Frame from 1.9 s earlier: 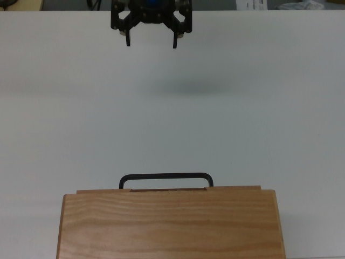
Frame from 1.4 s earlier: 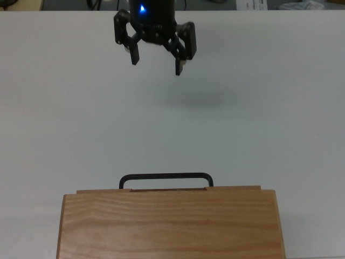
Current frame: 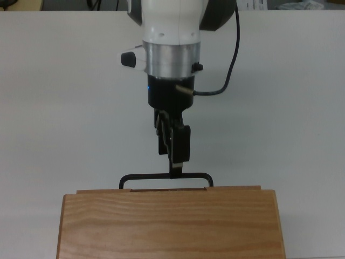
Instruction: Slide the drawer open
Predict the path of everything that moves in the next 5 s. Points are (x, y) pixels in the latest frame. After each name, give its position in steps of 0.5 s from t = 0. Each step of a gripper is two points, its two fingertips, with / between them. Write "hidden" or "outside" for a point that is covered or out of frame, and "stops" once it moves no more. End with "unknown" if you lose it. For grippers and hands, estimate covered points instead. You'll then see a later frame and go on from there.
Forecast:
wooden drawer with black handle: (171, 241) (171, 241) (171, 239) (170, 228) (170, 228) (170, 228) (170, 228) (170, 223) (170, 214) (170, 194) (171, 163)
gripper: (161, 154)/(171, 176) (162, 175)/(168, 188) (165, 180)/(167, 186) (168, 164)/(170, 169) (171, 122)/(172, 126) (153, 129)/(154, 134) (153, 147)/(156, 164) (157, 166)/(158, 174) (161, 169)/(161, 171) (161, 143)/(161, 145) (165, 109)/(165, 111)

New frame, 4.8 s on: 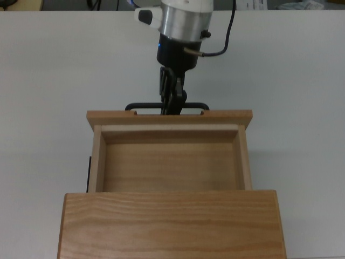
wooden drawer with black handle: (170, 171) (172, 149) (174, 142) (172, 147) stops
gripper: (163, 120)/(163, 122) (166, 98)/(166, 100) (167, 91)/(168, 93) (170, 77)/(176, 89) (165, 60)/(191, 78) (145, 33)/(184, 44) (136, 28)/(176, 30) (136, 19)/(177, 21) (138, 19)/(178, 21) (138, 19)/(178, 20) (138, 16)/(179, 17)

